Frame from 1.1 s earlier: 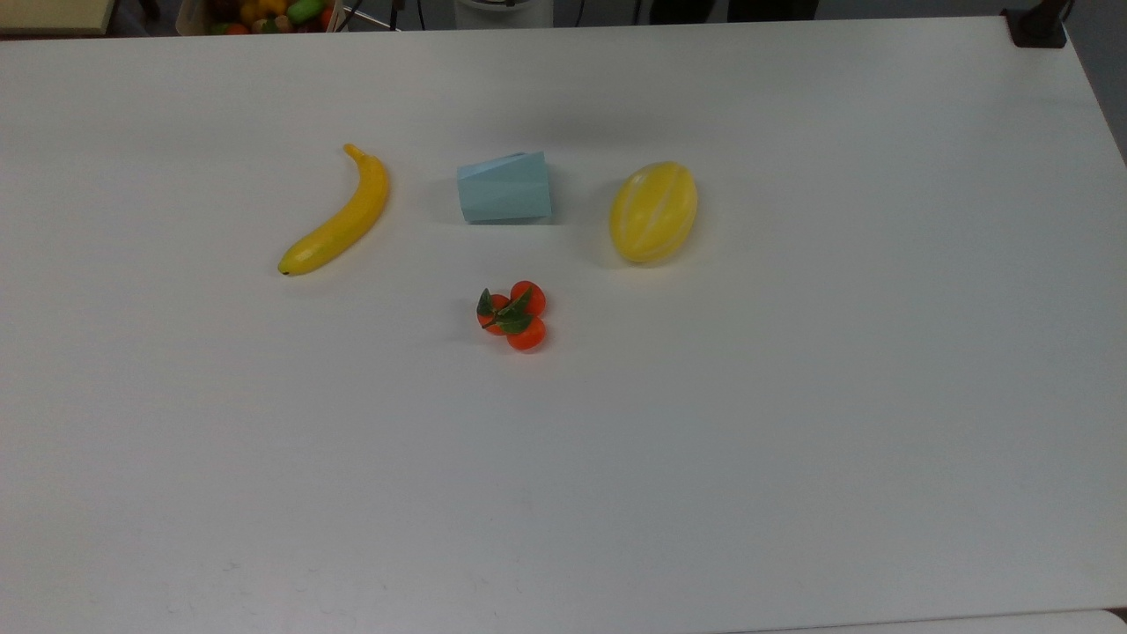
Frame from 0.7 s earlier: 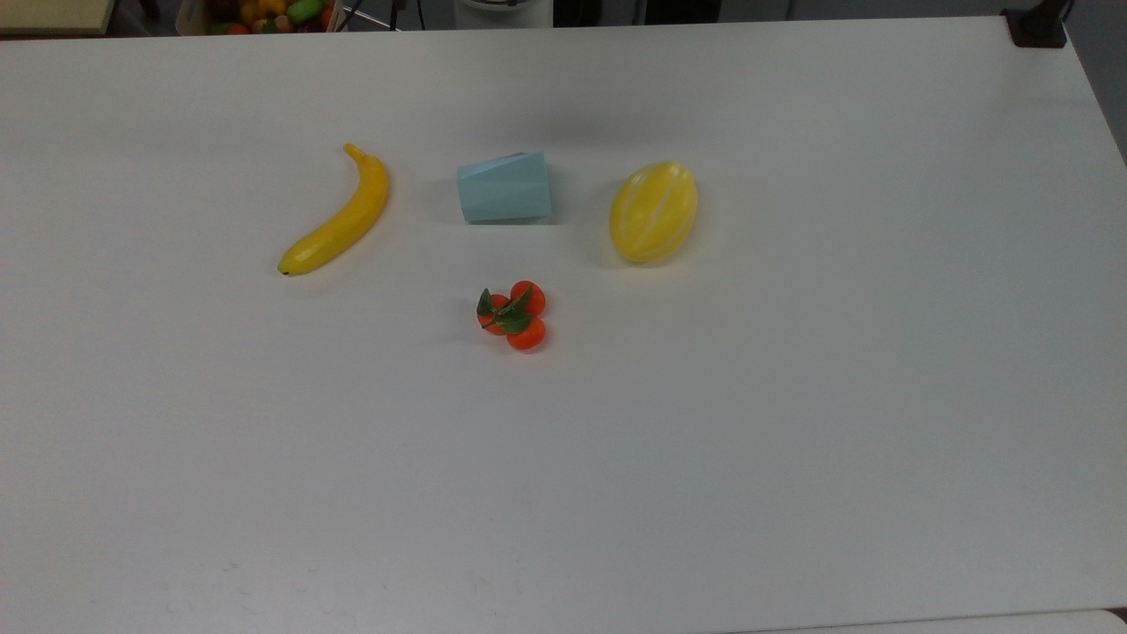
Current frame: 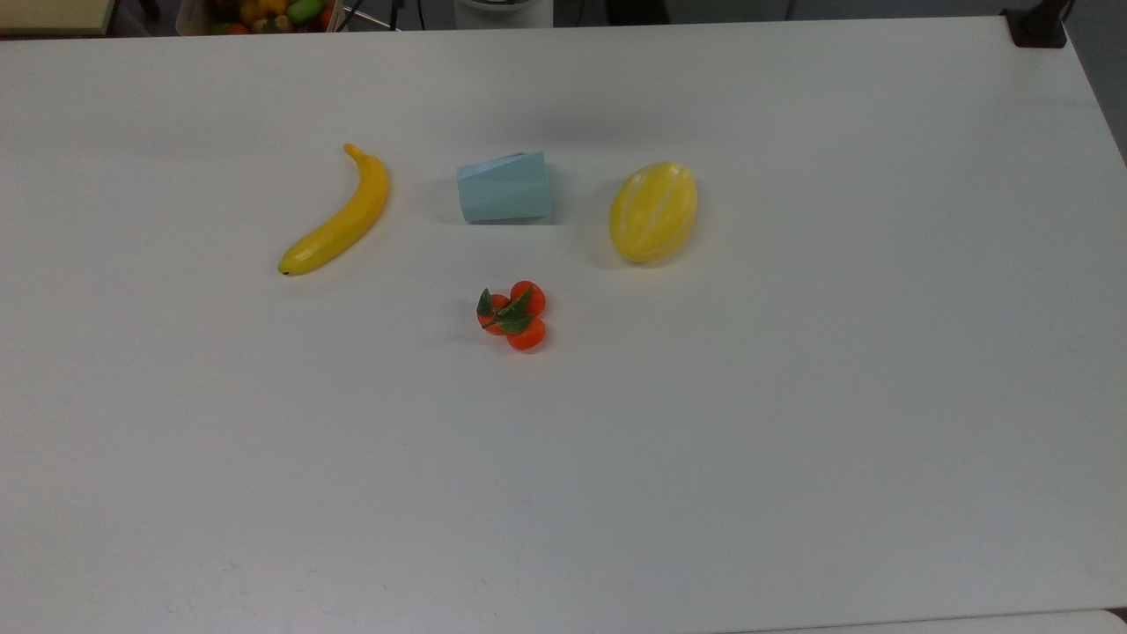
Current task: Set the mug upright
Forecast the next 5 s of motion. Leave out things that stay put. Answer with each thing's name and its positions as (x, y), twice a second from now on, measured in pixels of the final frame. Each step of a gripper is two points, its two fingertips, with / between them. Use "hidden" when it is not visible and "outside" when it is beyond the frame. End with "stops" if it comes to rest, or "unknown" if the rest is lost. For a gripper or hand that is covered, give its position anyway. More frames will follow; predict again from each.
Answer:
gripper: (405, 5)/(505, 1) (411, 4)/outside outside outside (581, 52)/(652, 64) (550, 107)/(615, 122) (520, 147)/(582, 160) (508, 167)/(570, 178) (460, 172)/(522, 187) (462, 176)/(484, 182) (472, 175)/(477, 176)

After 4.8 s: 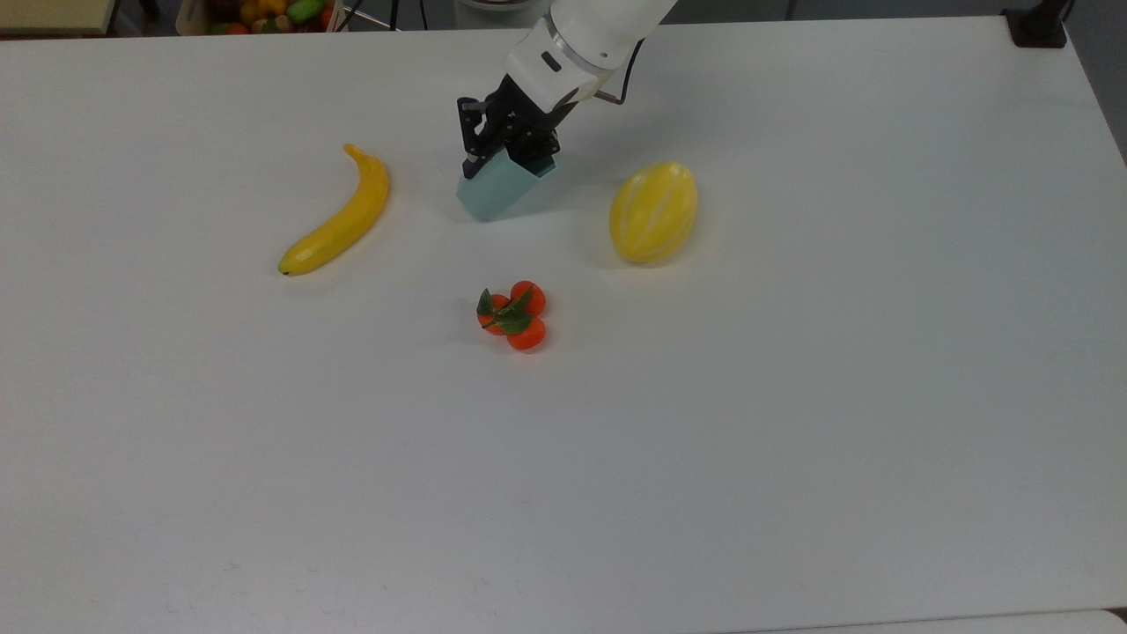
light blue hexagonal mug: (502, 176) (512, 169) (511, 118) (478, 154) (464, 192) (473, 215) stops
gripper: (468, 176)/(475, 178) (475, 172)/(480, 173) (472, 130)/(478, 130) (439, 172)/(445, 172) (430, 222)/(435, 221) (442, 242)/(447, 240) (448, 245)/(458, 242) (420, 221)/(487, 202) (396, 76)/(488, 60) outside (396, 14)/(497, 7)

